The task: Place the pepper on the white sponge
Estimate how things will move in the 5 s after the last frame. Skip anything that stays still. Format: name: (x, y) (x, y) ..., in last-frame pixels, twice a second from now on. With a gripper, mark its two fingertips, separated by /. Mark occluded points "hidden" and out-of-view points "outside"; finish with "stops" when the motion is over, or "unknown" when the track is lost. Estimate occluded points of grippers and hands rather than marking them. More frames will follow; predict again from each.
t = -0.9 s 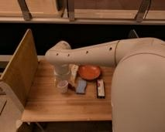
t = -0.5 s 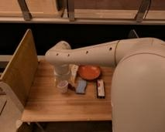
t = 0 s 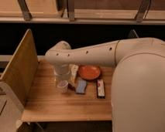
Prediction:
clear plastic cup: (62, 84) (62, 84) (62, 84) (62, 84) (62, 84) (62, 84) (62, 84) (62, 84) (58, 85) (55, 86) (54, 86)
robot's right gripper: (58, 86)/(74, 85) (58, 86)/(74, 85) (58, 86)/(74, 85) (58, 83)/(74, 81) (65, 72)/(80, 70) (69, 74)/(84, 72) (77, 78)/(91, 77) (74, 80)/(87, 80) (67, 82)/(80, 80) (64, 82)/(77, 80) (62, 84)/(75, 81)

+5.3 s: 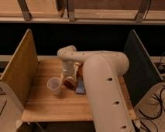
dark red pepper: (70, 85) (69, 85) (69, 85) (71, 84) (72, 83) (76, 86) (80, 88) (83, 87) stops
robot's right gripper: (62, 85)/(75, 81) (62, 86)/(73, 83) (62, 86)/(71, 84) (67, 84)/(69, 84) (73, 81)/(74, 81) (78, 82)/(79, 82) (81, 86)/(82, 86) (83, 85)/(85, 85) (79, 84)/(86, 84) stops

